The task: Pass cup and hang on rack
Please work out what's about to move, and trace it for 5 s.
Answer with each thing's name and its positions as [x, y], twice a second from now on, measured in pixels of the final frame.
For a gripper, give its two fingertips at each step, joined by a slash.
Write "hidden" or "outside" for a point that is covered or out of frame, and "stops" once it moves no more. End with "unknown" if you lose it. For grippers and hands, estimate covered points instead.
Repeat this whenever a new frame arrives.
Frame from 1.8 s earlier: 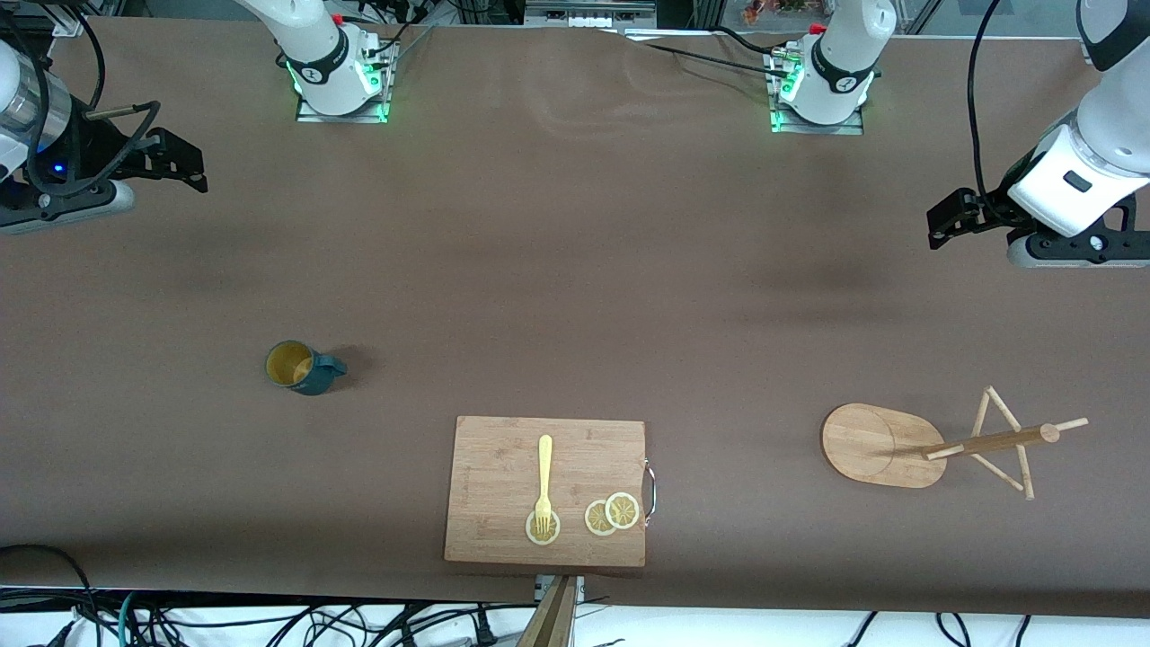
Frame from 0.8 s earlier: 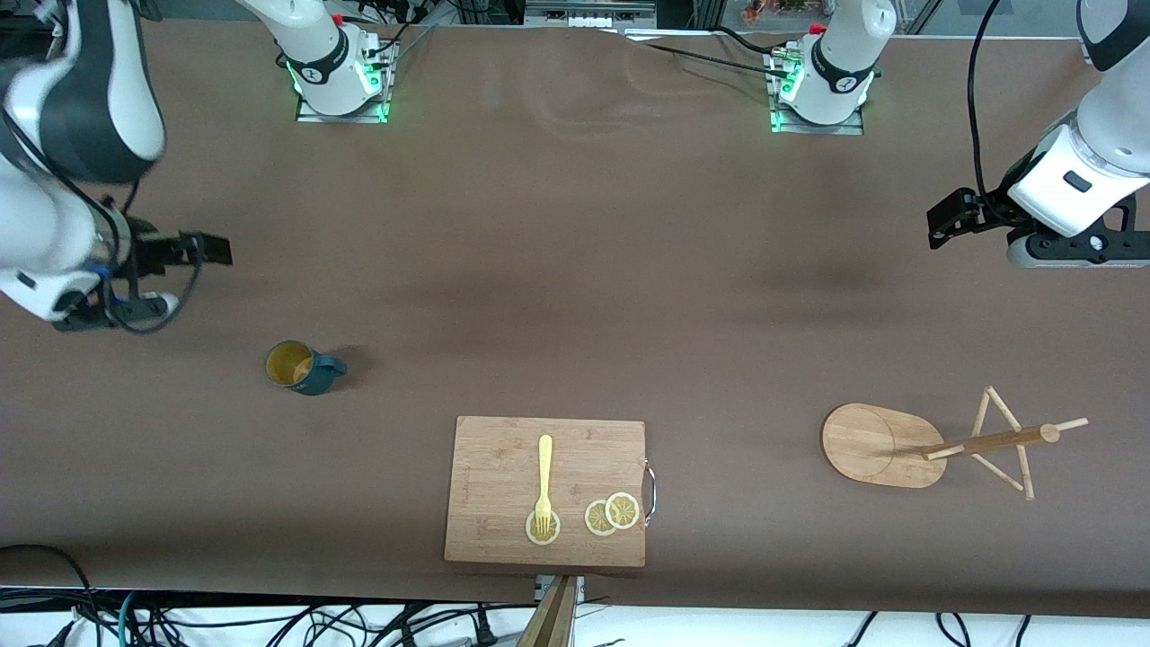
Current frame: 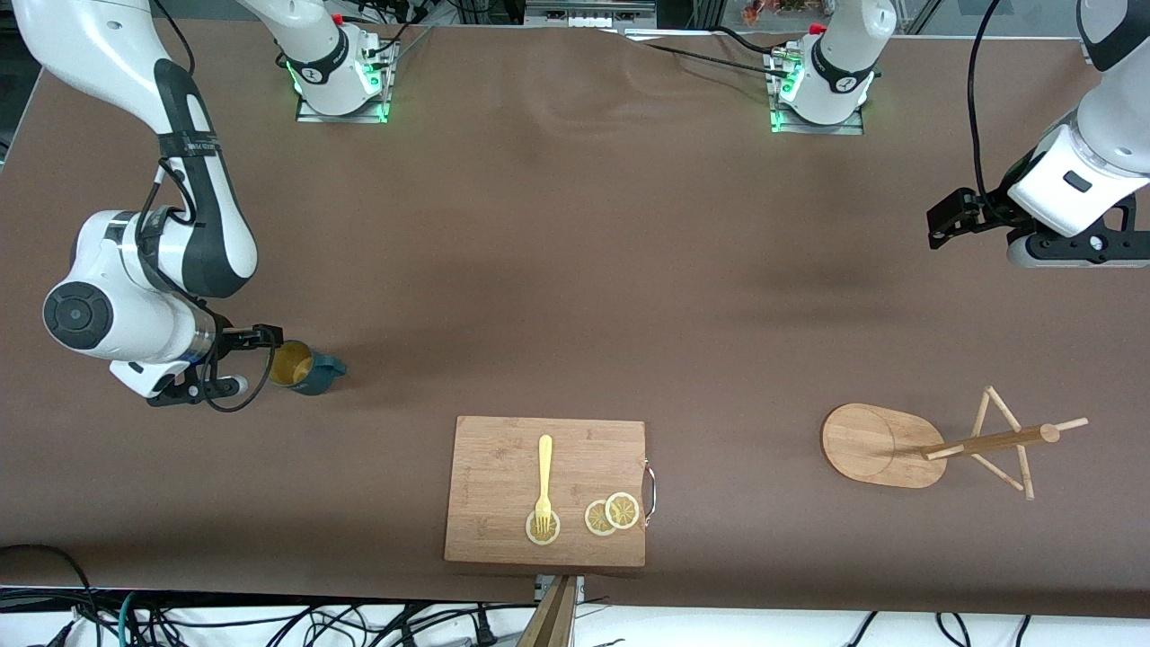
teal mug with yellow interior: [302, 368] [302, 368] [304, 366] [317, 355] [398, 347] [528, 320] [627, 289] [660, 280] stops
robot's left gripper: [933, 241]/[1005, 242] [933, 241]/[1005, 242] [933, 241]/[1005, 242] [933, 241]/[1004, 241] [930, 235]/[1001, 235] [929, 228]/[1000, 228] [932, 223]/[1003, 223] [932, 222]/[1003, 222] [931, 221]/[1002, 222] [921, 215]/[992, 217] [872, 186]/[936, 201]
robot's right gripper: [220, 349]/[273, 342] [236, 362]/[284, 357] [261, 361]/[280, 359] [285, 357]/[288, 357] [369, 349]/[371, 349] [508, 314]/[510, 315] [612, 283]/[614, 283] [631, 274]/[634, 275] [636, 273]/[639, 274] [628, 274]/[646, 280] [593, 260]/[645, 274]

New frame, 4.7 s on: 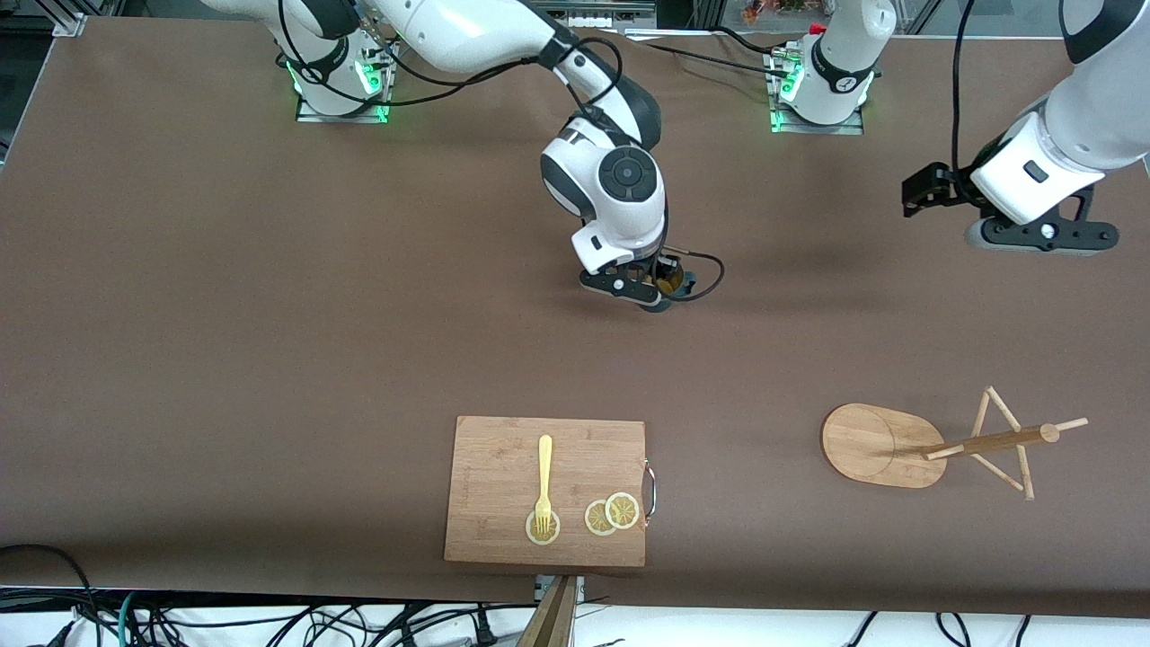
teal mug with yellow interior: [661, 282] [661, 282] [661, 282] [661, 282] [661, 282] [661, 282] [661, 282] [661, 282] [661, 284] [683, 299] [740, 314]
robot's left gripper: [907, 209]/[977, 214] [864, 177]/[921, 204] [833, 190]/[873, 233] [814, 219]/[835, 267] [779, 246]/[786, 296] [736, 264]/[739, 312] [703, 268]/[707, 313] [684, 274]/[687, 306] [681, 287]/[682, 297] [691, 296]/[693, 306] [759, 309]/[762, 320]
robot's right gripper: [621, 271]/[653, 280] [548, 270]/[602, 290] [405, 275]/[465, 294] [244, 209]/[306, 222] [133, 206]/[201, 213] [130, 208]/[201, 214] [130, 198]/[200, 202] [112, 197]/[183, 201] [96, 196]/[167, 203] stops

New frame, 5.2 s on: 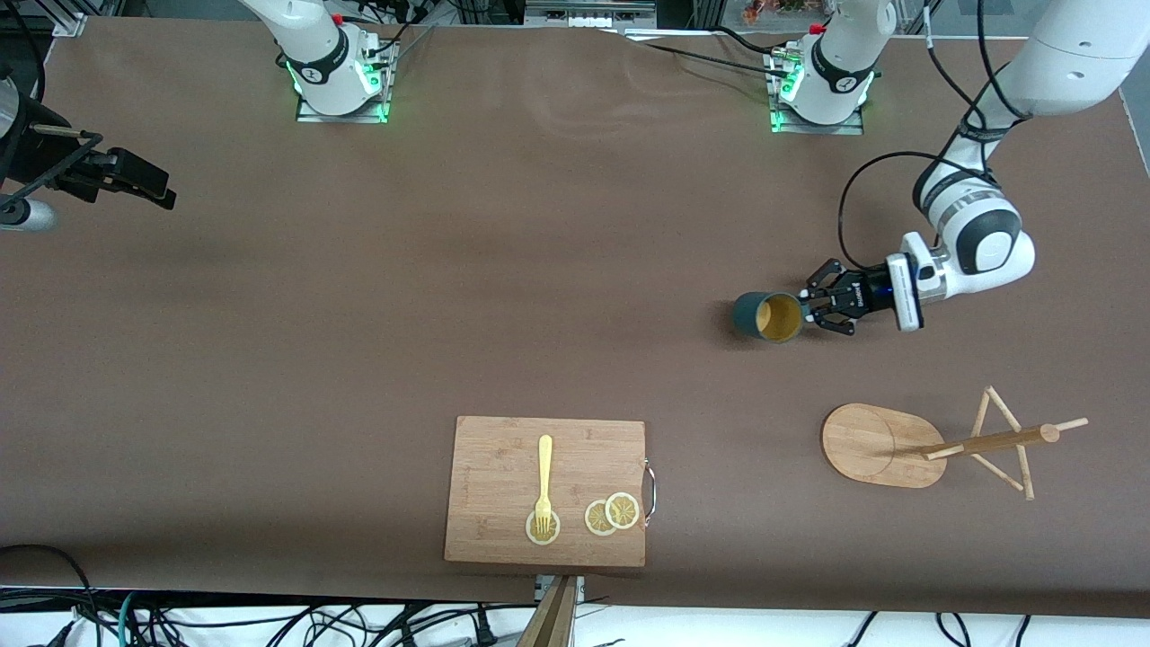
teal mug with yellow interior: [769, 316] [818, 311] [872, 310] [906, 311] [934, 314] [964, 344] [977, 374] [980, 390] [981, 401] stops
robot's left gripper: [785, 306]/[788, 317] [830, 296]/[831, 306] [890, 286]/[888, 294] [931, 289]/[926, 291] [960, 290]/[956, 289] [989, 317]/[984, 316] [1000, 344]/[995, 342] [1007, 366]/[1000, 364] [1003, 377]/[995, 374] [1024, 380]/[1004, 374] [1039, 360]/[1022, 351]

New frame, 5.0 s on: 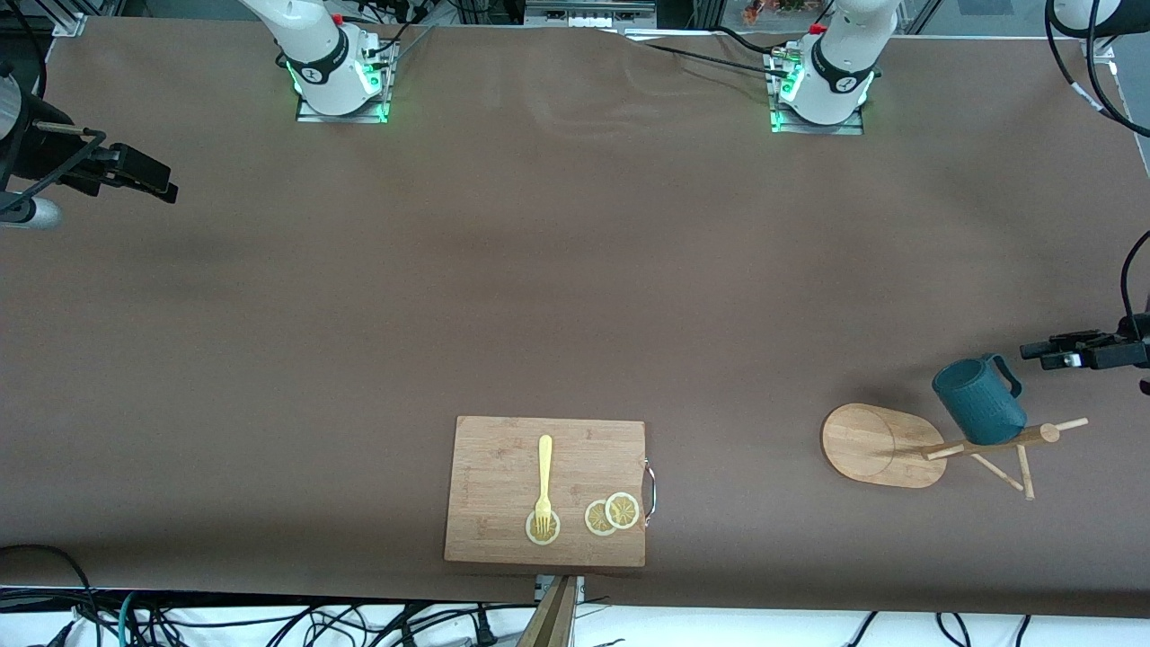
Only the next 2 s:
robot's left gripper: [1039, 362]/[1020, 352] [1033, 326]/[1058, 326] [976, 311]/[1039, 322] [896, 300]/[963, 315] [928, 310]/[1001, 324]

